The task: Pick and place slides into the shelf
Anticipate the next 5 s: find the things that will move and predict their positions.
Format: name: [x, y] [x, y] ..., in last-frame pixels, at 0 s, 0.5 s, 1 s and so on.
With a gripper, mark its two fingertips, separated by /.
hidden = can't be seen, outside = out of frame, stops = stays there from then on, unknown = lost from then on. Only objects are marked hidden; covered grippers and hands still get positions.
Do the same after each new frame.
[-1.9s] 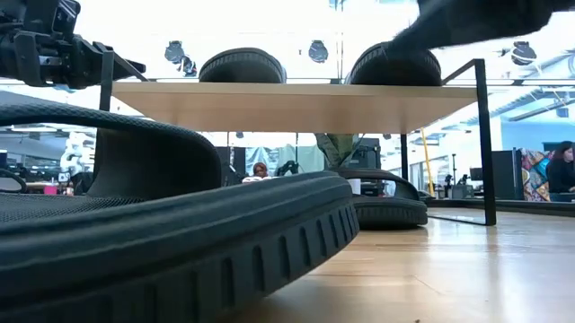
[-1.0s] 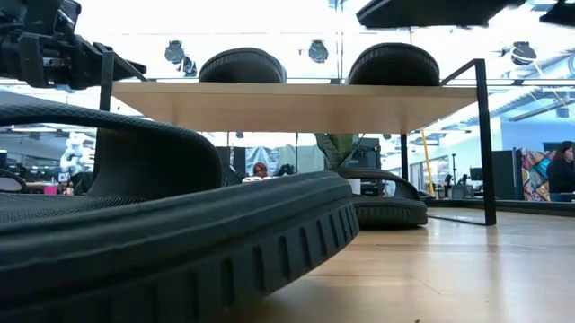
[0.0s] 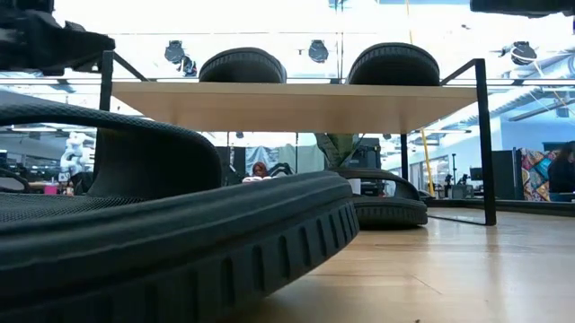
black slide sandal: [153, 220] [153, 220] [153, 220] [153, 220] [153, 220] [154, 220] [155, 220] [164, 100] [152, 33] [167, 28] [191, 34]
robot's left gripper: [116, 43]/[113, 43] [43, 58]/[36, 57] [46, 108]/[37, 109] [82, 107]/[72, 109] [111, 98]/[19, 125] [169, 113]/[70, 164] [168, 146]/[127, 168] [200, 110]/[199, 111] outside [235, 18]/[235, 18] [254, 38]/[254, 38]
robot's right gripper: [470, 6]/[470, 6] [472, 4]/[472, 4] [466, 8]/[466, 8] outside outside outside outside outside outside outside outside

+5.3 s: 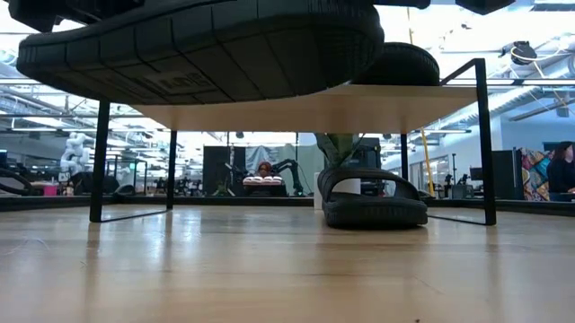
black slide sandal: [205, 38] [199, 31] [204, 19] [211, 19] [215, 29] [226, 46] [287, 87] [269, 131] [264, 140] [260, 159] [252, 180]
robot's left gripper: [254, 41]/[254, 41] [246, 29]/[246, 29] outside [267, 8]/[267, 8] [265, 20]/[265, 20] [232, 27]/[220, 21] [162, 7]/outside outside outside outside [72, 20]/[1, 1]
robot's right gripper: outside outside [290, 1]/outside outside outside outside [314, 36]/[314, 36] [265, 99]/[265, 99] [262, 101]/[262, 101] [256, 139]/[256, 138] [244, 161]/[245, 158]

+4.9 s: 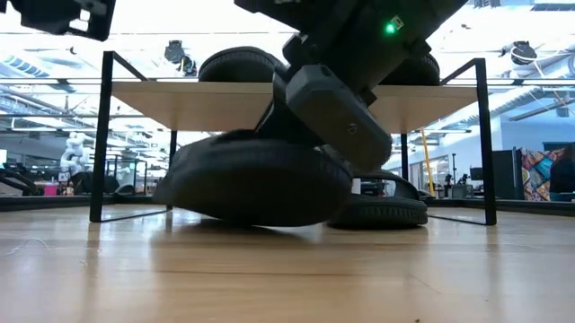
black slide sandal: [254, 178] [248, 192] [247, 201] [245, 201] [239, 200] [234, 200] [236, 201] [239, 201] [239, 200] [230, 201] [227, 201]
robot's left gripper: [71, 2]/outside [69, 58]/[3, 40] [65, 93]/[0, 79] [110, 172]/[91, 173] [117, 175]/[117, 175] [158, 184]/[158, 184] [123, 180]/[123, 180] [106, 145]/[106, 145] [76, 219]/[76, 219] [127, 220]/[127, 221] [144, 227]/[144, 227]
robot's right gripper: [250, 157]/[250, 156] [229, 171]/[231, 158] [224, 148]/[225, 135] [307, 100]/[306, 99] [355, 195]/[355, 195] [293, 168]/[293, 168] [291, 171]/[291, 171] [321, 187]/[321, 187] [335, 184]/[335, 184] [314, 189]/[314, 189] [309, 187]/[309, 187]

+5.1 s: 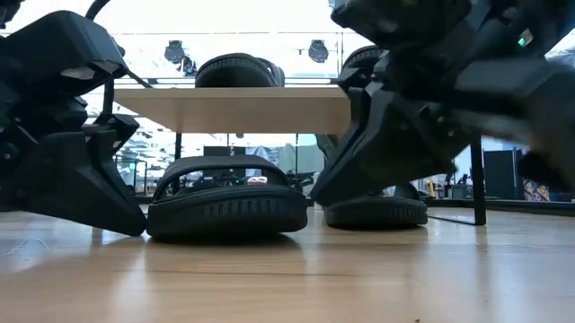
black slide sandal: [227, 201] [231, 201] [234, 200] [240, 199] [245, 198] [251, 198] [256, 198] [261, 198] stops
robot's left gripper: [141, 229]/[141, 229] [151, 227]/[151, 227] [165, 213]/[165, 213] [172, 209]/[171, 209] [144, 150]/[144, 150] [179, 183]/[179, 183] [227, 221]/[226, 221] [256, 224]/[256, 224] [166, 48]/[165, 48] [98, 9]/[96, 9] [91, 63]/[76, 62]
robot's right gripper: [317, 192]/[317, 192] [314, 192]/[314, 192] [304, 196]/[304, 196] [302, 194]/[302, 194] [355, 17]/[355, 17] [384, 2]/[384, 2] [382, 4]/[382, 4] [386, 16]/[386, 16] outside outside [528, 0]/[508, 20]

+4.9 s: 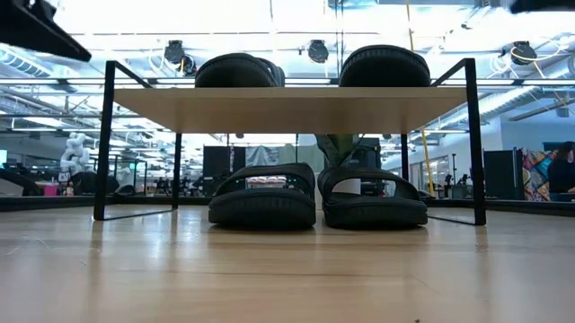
robot's left gripper: [91, 54]/[78, 53] [92, 80]/[76, 78] [91, 89]/[90, 90] [116, 88]/[116, 88] [128, 93]/[128, 93] [137, 88]/[137, 88] [138, 88]/[138, 88] [138, 89]/[138, 89] [129, 95]/[129, 95] [113, 84]/[113, 84] [124, 20]/[124, 20]
robot's right gripper: outside/[505, 7] [522, 30]/[504, 47] [523, 27]/[519, 30] [500, 28]/[500, 28] [483, 66]/[483, 66] [472, 98]/[472, 98] [460, 102]/[460, 102] [461, 103]/[461, 103] [463, 105]/[463, 105] [483, 95]/[483, 95] [466, 14]/[466, 14]

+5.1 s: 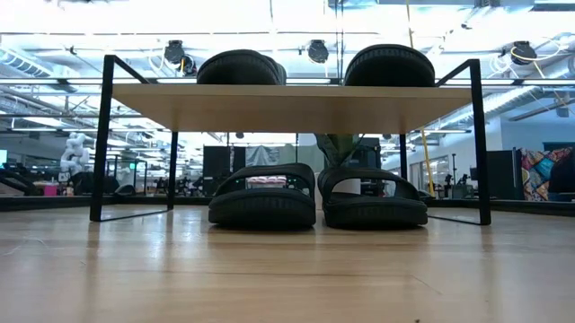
robot's left gripper: outside outside [134, 37]/[134, 37] [122, 65]/[122, 65] [116, 70]/[116, 70] stops
robot's right gripper: outside outside [453, 22]/[453, 22] [467, 34]/[467, 34] [468, 55]/[468, 55] [463, 73]/[463, 73] stops

